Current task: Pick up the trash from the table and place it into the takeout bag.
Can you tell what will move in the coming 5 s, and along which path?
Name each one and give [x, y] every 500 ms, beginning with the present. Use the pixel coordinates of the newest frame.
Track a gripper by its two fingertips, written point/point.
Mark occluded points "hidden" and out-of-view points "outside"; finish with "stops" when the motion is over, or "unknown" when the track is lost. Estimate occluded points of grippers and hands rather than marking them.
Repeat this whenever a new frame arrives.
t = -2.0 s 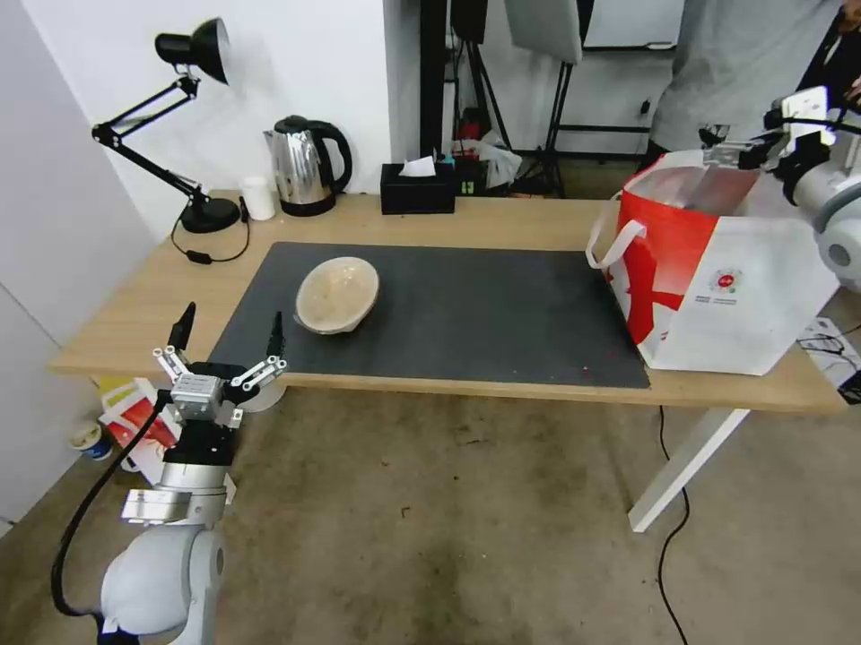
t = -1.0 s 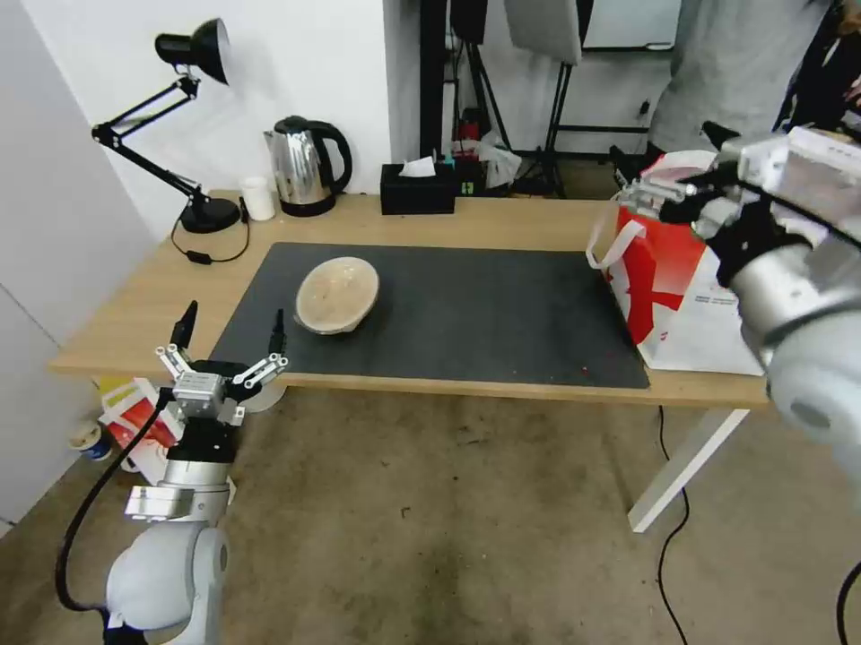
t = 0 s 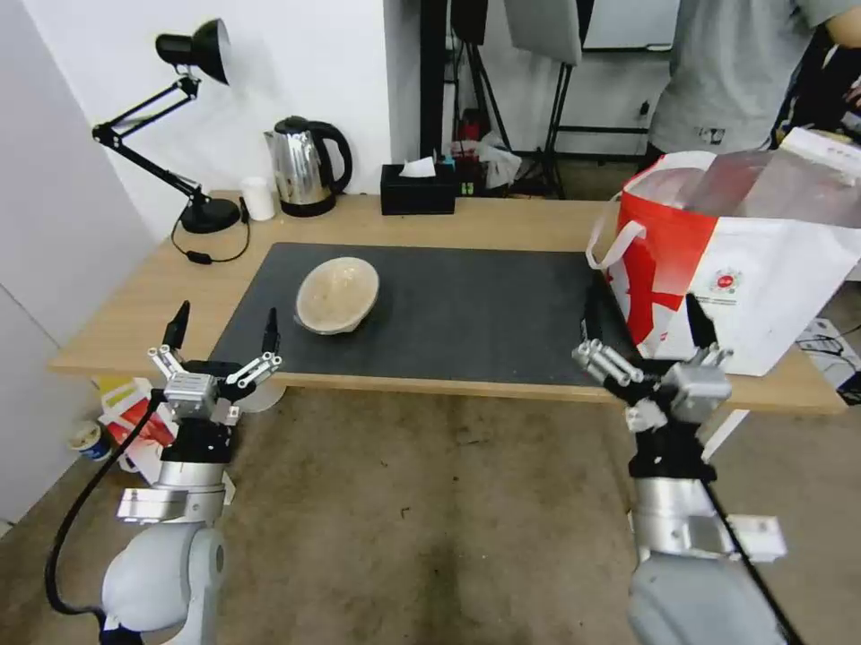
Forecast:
robot's left gripper: [190, 305]/[273, 311] [191, 306]/[273, 312] [192, 306]/[274, 313] [189, 307]/[271, 313] [188, 307]/[270, 313] [186, 306]/[269, 313] [182, 305]/[266, 313] [193, 287]/[273, 321] [239, 297]/[291, 351] [244, 286]/[287, 342] [251, 286]/[292, 338]
robot's right gripper: [687, 292]/[591, 289] [664, 357]/[570, 354] [671, 363]/[575, 359] [663, 371]/[567, 369] [656, 374]/[561, 372] [652, 381]/[558, 380] stops

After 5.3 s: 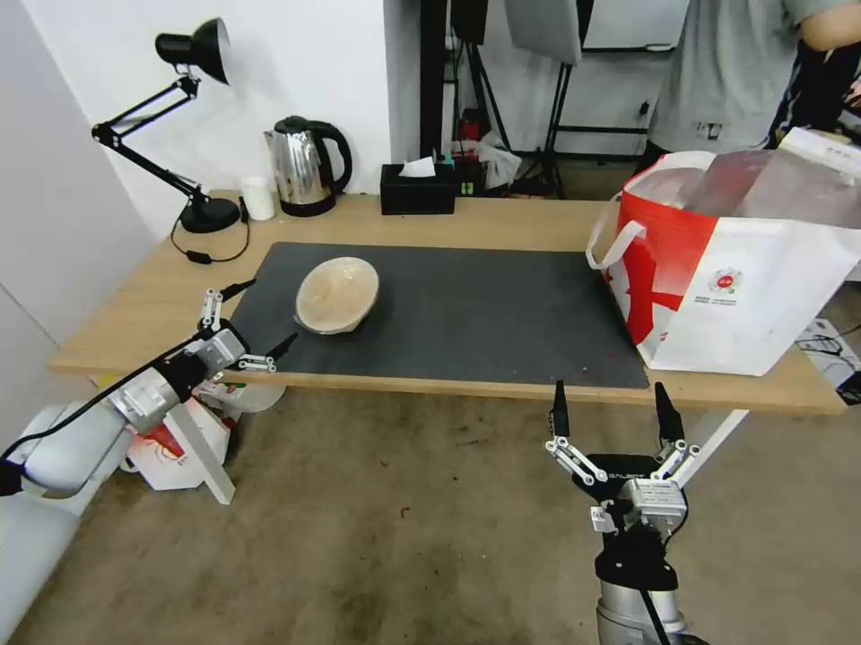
beige paper bowl: [336, 296] [336, 296] [336, 296] [336, 296] [336, 296] [336, 296] [334, 293] [346, 271] [382, 221] [417, 170] [480, 126]
robot's left gripper: [255, 282]/[295, 333] [266, 273]/[302, 327] [276, 282]/[309, 334] [286, 289]/[316, 339] [296, 287]/[323, 336] [306, 290]/[329, 336] [321, 302]/[330, 320] [330, 315]/[330, 316] [334, 301]/[334, 302] [355, 243]/[355, 243] [465, 131]/[465, 131]

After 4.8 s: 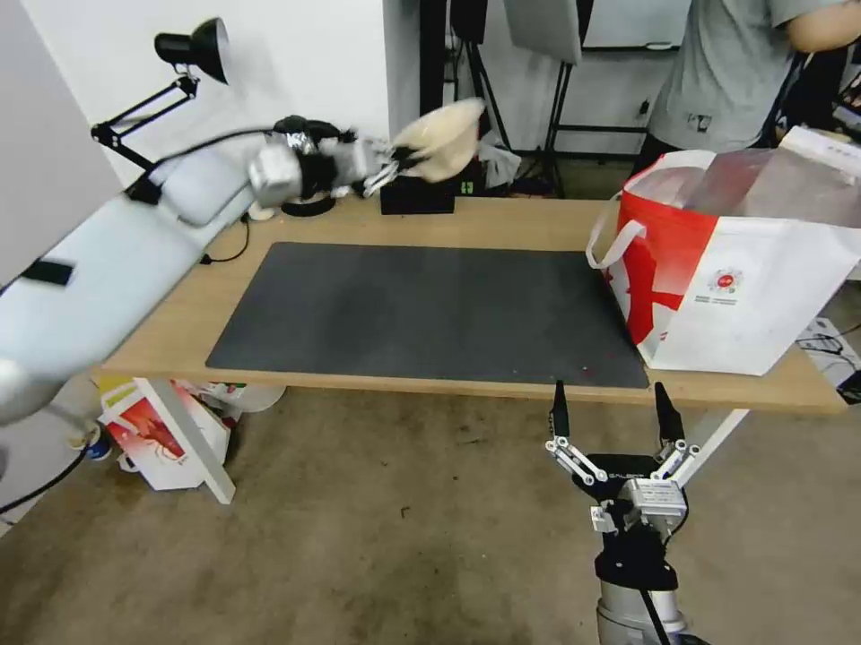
beige paper bowl: [439, 140] [542, 105] [642, 102] [709, 101] [694, 142] hidden hidden hidden hidden hidden hidden
robot's left gripper: [416, 168]/[416, 169] [529, 115]/[529, 116] [629, 114]/[629, 114] [691, 113]/[691, 114] [694, 121]/[692, 132] [708, 92]/[699, 147] [719, 59]/[706, 149] outside/[591, 21] outside/[444, 50] [277, 60]/[347, 107] [214, 112]/[295, 148]

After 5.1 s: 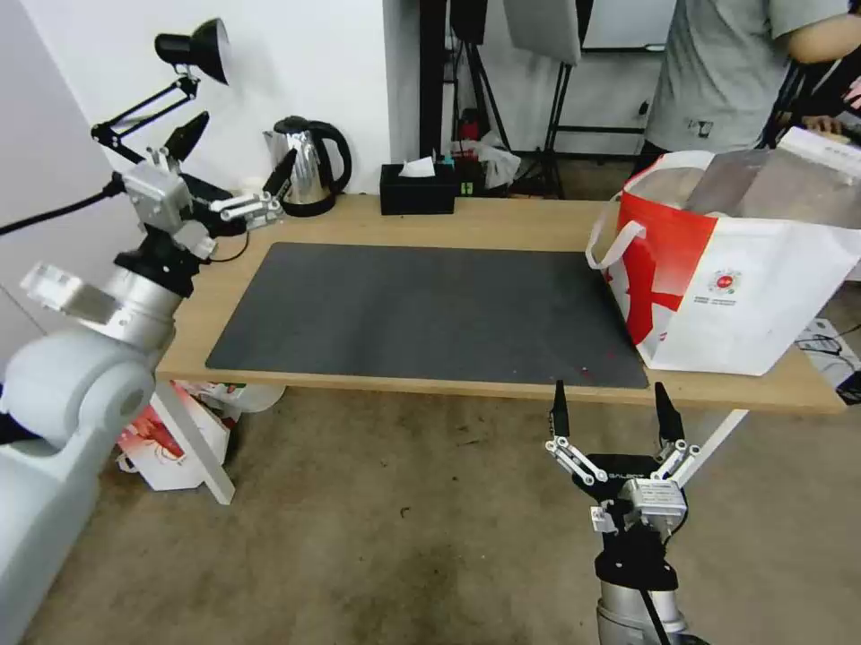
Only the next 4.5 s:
robot's left gripper: [210, 116]/[293, 151] [197, 163]/[286, 190] [188, 258]/[274, 267] [203, 289]/[288, 297] [201, 304]/[288, 314] [206, 318]/[293, 332] [214, 324]/[301, 340] [219, 327]/[305, 345] [222, 345]/[306, 361] [225, 351]/[309, 367]

